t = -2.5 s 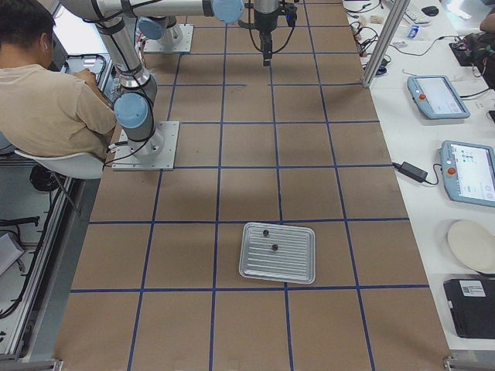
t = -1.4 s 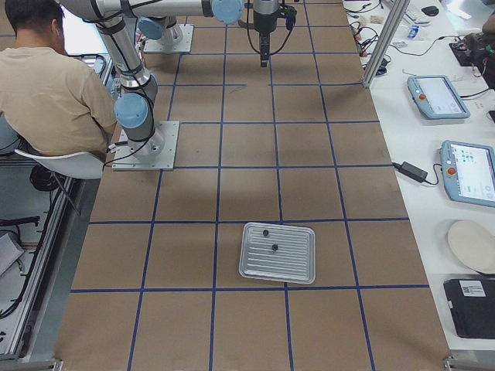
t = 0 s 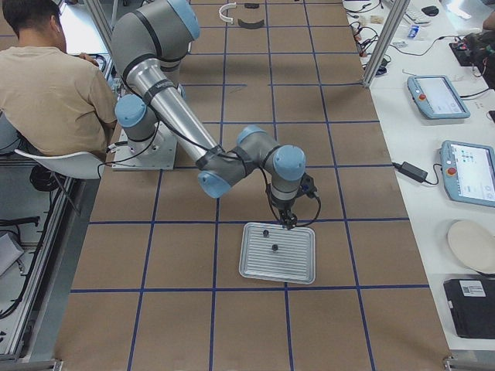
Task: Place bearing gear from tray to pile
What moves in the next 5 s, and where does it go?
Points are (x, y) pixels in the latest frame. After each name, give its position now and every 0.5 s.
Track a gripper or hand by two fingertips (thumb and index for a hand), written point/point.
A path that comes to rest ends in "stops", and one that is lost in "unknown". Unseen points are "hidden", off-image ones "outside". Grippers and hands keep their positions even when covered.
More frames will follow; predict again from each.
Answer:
small black bearing gear: (275, 247) (275, 247) (275, 247) (275, 247) hidden hidden hidden hidden (280, 124) (271, 98) (262, 82)
right gripper: (288, 230)/(292, 226) (286, 241)/(291, 238) (285, 252)/(291, 249) (284, 260)/(290, 257) (283, 259)/(289, 256) (283, 258)/(289, 255) (282, 243)/(288, 240) (280, 188)/(285, 186) (279, 134)/(283, 133) (270, 99)/(272, 97) (262, 83)/(263, 80)
hand on the left: (80, 57)/(83, 53) (79, 55)/(80, 50) (77, 53)/(78, 47) (78, 52)/(78, 45) (82, 54)/(83, 45) (87, 55)/(88, 45) (87, 56)/(88, 44) (76, 54)/(75, 40) (65, 51)/(62, 36) stops
hand on the right: outside outside outside (472, 47)/(462, 43) (474, 42)/(462, 38) (476, 36)/(463, 33) (477, 32)/(463, 29) stops

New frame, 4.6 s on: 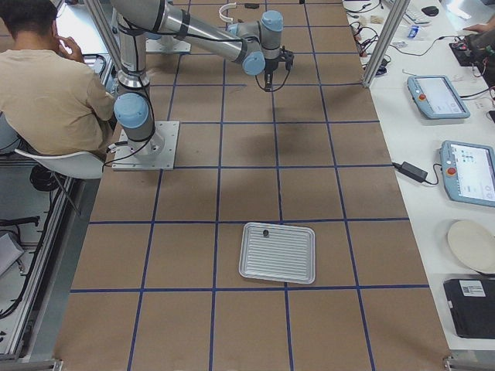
small black bearing gear: (268, 89) (260, 79) hidden hidden hidden (260, 81) (262, 78) (264, 74) (266, 70) (271, 36) hidden
right gripper: (267, 90)/(268, 88) (260, 80)/(261, 77) (274, 95)/(276, 93) (280, 132)/(283, 129) (276, 184)/(280, 181) (273, 236)/(277, 232) (274, 245)/(279, 241) (276, 244)/(282, 241) (277, 244)/(284, 240) stops
left gripper: outside (301, 5)/(301, 3) (297, 13)/(297, 11) (288, 31)/(288, 28) (275, 55)/(275, 52) (262, 78)/(262, 76) (262, 79)/(262, 77) (264, 75)/(264, 73) (266, 71)/(266, 69) (271, 38)/(271, 36) outside
hand on the left: (62, 50)/(57, 36) (63, 50)/(60, 36) (70, 51)/(70, 40) (72, 51)/(73, 42) (70, 52)/(70, 43) (67, 52)/(68, 44) (68, 54)/(70, 46) (70, 55)/(73, 49) (72, 57)/(77, 52) (70, 57)/(70, 50) (69, 56)/(68, 49)

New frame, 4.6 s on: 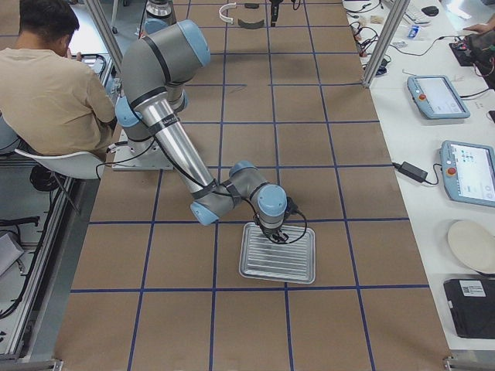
small black bearing gear: (273, 26) hidden hidden hidden (256, 12) (256, 12) hidden hidden hidden hidden hidden
small black bearing gear: hidden hidden hidden hidden (275, 122) (269, 89) (267, 81) stops
right gripper: (277, 242)/(284, 239) (277, 240)/(284, 237) (276, 203)/(282, 200) (275, 162)/(281, 160) (274, 123)/(278, 121) (268, 90)/(270, 88) (271, 80)/(272, 78) (275, 75)/(277, 73) (279, 70)/(280, 68) (274, 68)/(275, 66) (270, 67)/(270, 64)

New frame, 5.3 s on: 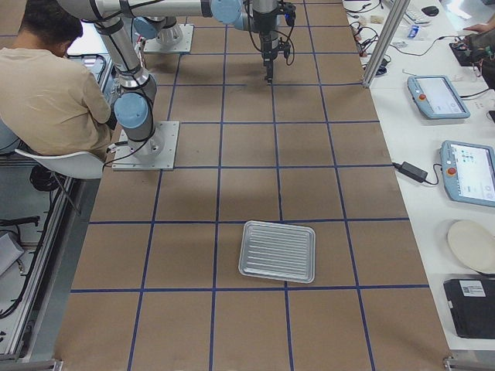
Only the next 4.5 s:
left gripper: (269, 83)/(269, 80) (270, 72)/(270, 70) (272, 61)/(272, 59) (273, 50)/(273, 48) outside outside outside outside outside outside

